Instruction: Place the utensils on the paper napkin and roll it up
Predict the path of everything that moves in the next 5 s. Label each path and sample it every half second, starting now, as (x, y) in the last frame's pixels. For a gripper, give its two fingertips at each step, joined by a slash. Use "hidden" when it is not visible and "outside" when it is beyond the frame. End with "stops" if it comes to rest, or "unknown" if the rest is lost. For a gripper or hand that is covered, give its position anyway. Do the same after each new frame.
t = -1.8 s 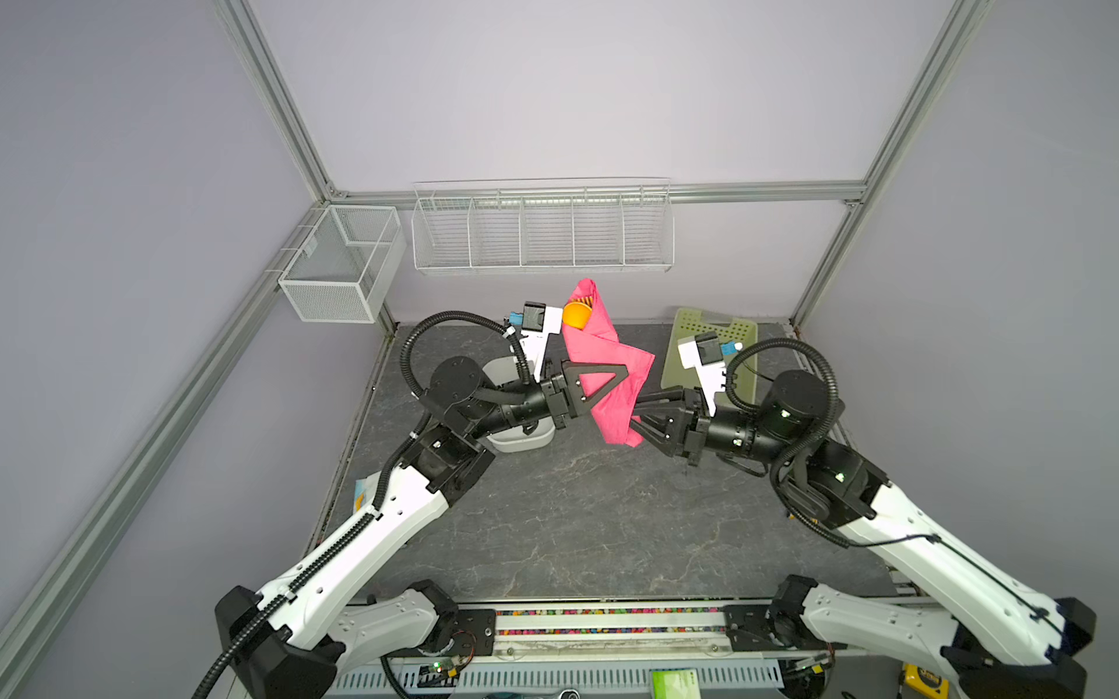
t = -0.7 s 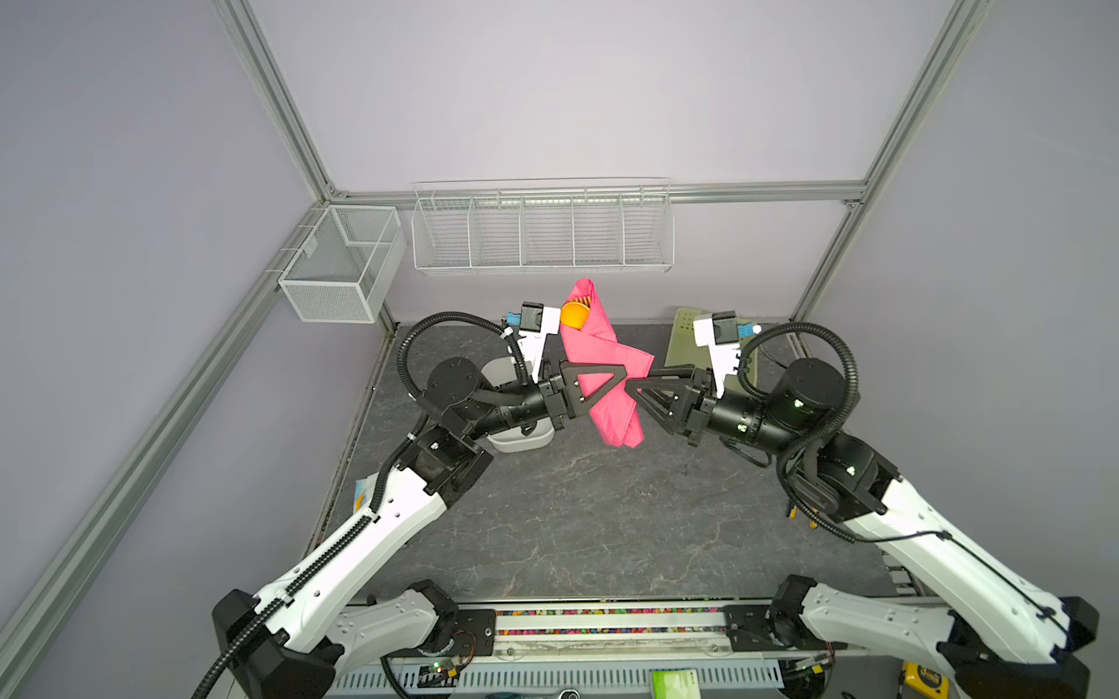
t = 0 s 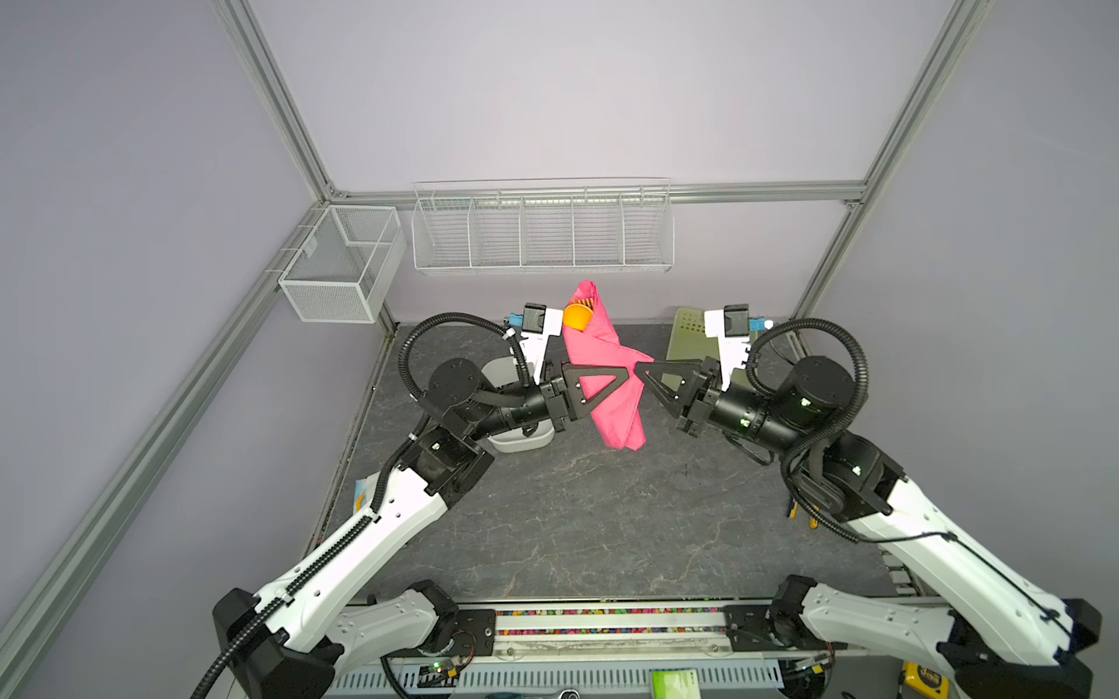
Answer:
right gripper: (635, 367)/(638, 370) (636, 369)/(640, 372) (640, 369)/(643, 372) (643, 369)/(646, 372) (646, 368)/(649, 372) (649, 369)/(653, 373) (644, 371)/(647, 375) (660, 379)/(666, 373) (648, 388)/(654, 376) (636, 397)/(642, 383) (629, 406)/(639, 389)

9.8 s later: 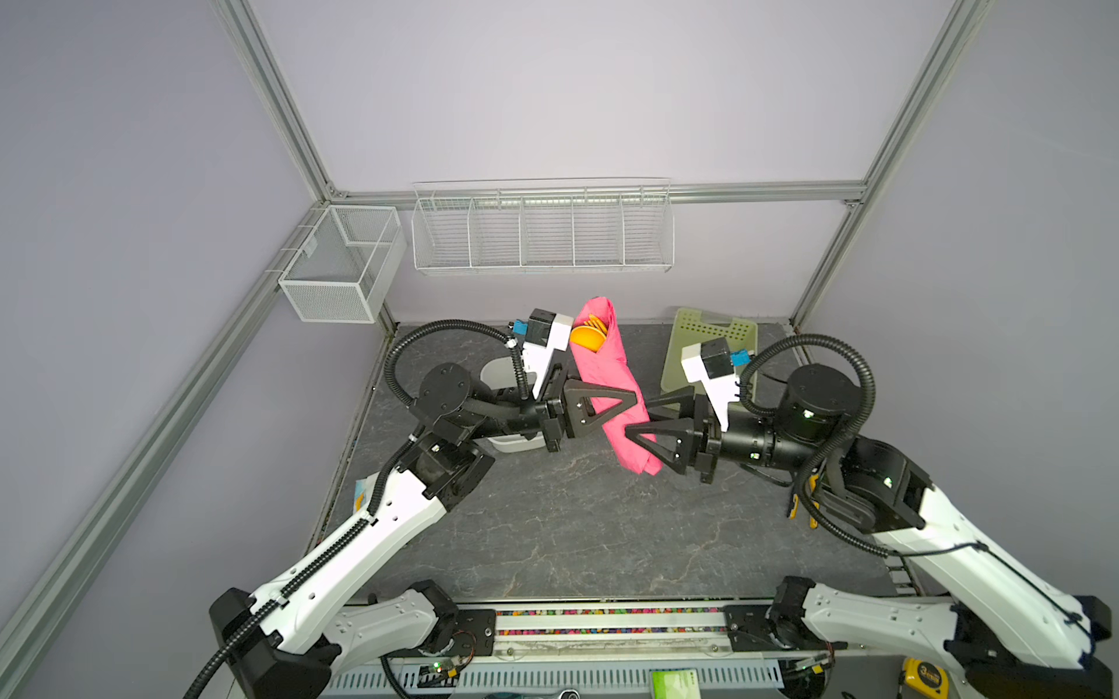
pink napkin roll with utensils: (614, 384) (613, 384) (612, 383) (612, 383) (618, 380) (639, 364) (664, 338) (675, 342) (685, 347) (680, 358) (684, 360)
left gripper: (636, 397)/(628, 400) (636, 396)/(627, 400) (635, 395)/(626, 399) (634, 395)/(626, 398) (627, 395)/(619, 393) (614, 395)/(605, 385) (602, 401)/(592, 388) (596, 410)/(583, 397) (589, 419)/(573, 407) stops
right gripper: (624, 430)/(643, 402) (629, 428)/(645, 407) (634, 426)/(646, 412) (638, 423)/(646, 416) (644, 416)/(651, 413) (661, 396)/(665, 395) (676, 365)/(679, 363) (683, 361)/(687, 358) (691, 357)/(694, 354) (684, 366)/(689, 362) (689, 372)/(696, 367)

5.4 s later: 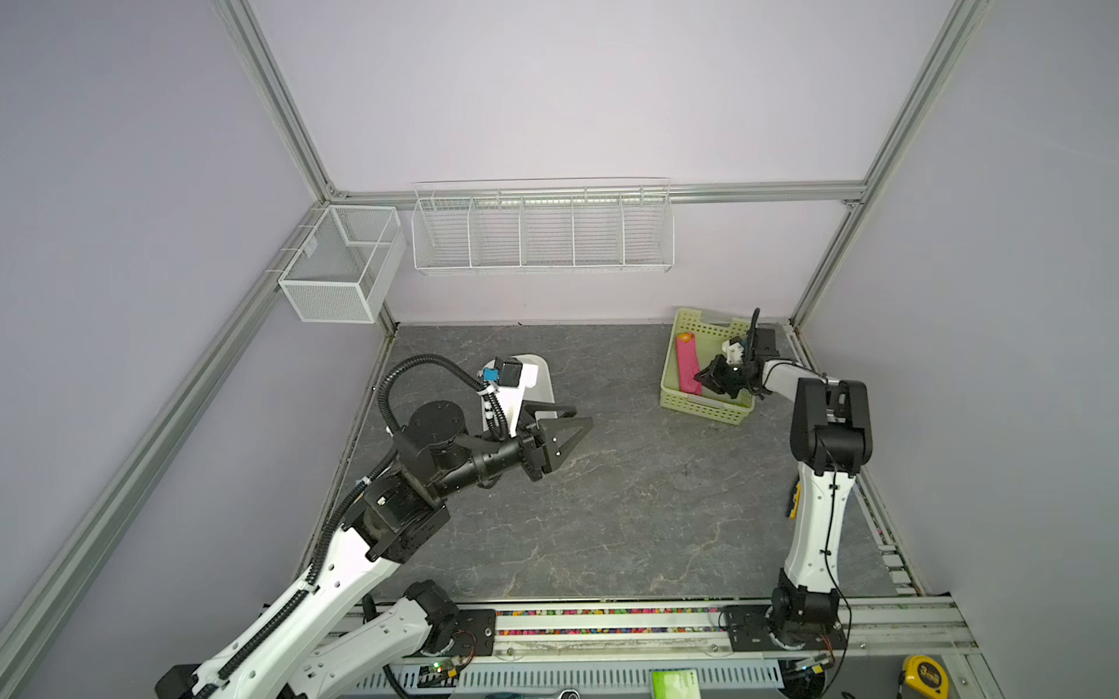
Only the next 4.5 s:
left gripper: (593, 419)/(577, 409) (589, 419)/(573, 409) (584, 418)/(558, 404) (541, 420)/(500, 404) (495, 425)/(463, 413) (473, 423)/(445, 414) (475, 423)/(467, 412) stops
right gripper: (694, 377)/(701, 370) (694, 374)/(703, 365) (717, 379)/(701, 363) (731, 375)/(724, 364) (736, 412)/(737, 396) (732, 442)/(734, 424) (729, 449)/(731, 429) (727, 442)/(731, 419) stops

